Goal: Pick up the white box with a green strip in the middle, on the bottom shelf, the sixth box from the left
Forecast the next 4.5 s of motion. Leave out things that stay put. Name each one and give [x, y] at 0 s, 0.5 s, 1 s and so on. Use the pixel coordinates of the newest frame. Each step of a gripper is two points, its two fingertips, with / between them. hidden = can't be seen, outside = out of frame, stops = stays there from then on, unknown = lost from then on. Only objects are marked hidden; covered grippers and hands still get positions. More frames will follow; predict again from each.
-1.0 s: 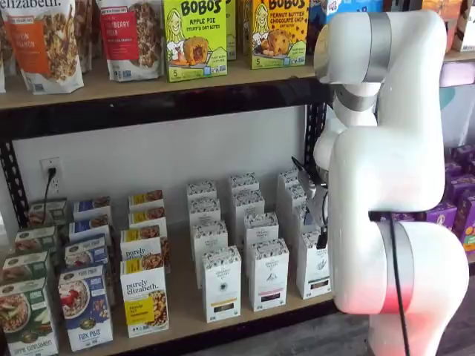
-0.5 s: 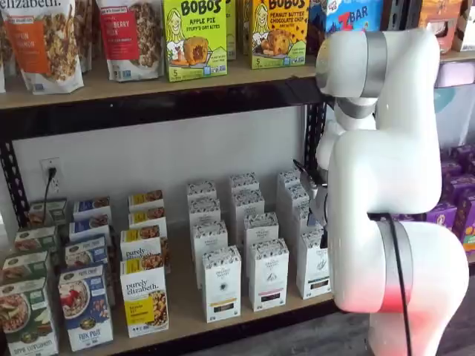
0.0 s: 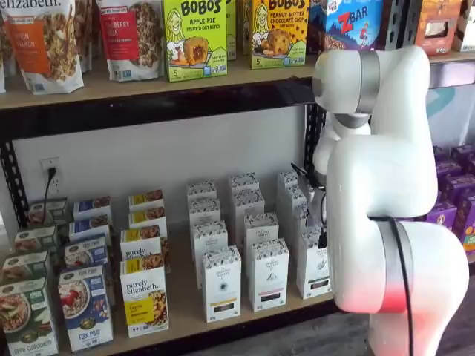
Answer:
robot gripper: [321, 248]/[313, 227] [320, 253]/[312, 233] [319, 260]/[311, 240] [317, 264]/[310, 245] [316, 264]/[311, 249] [317, 262]/[312, 251] [318, 264]/[313, 253] [318, 263]/[313, 252] stops

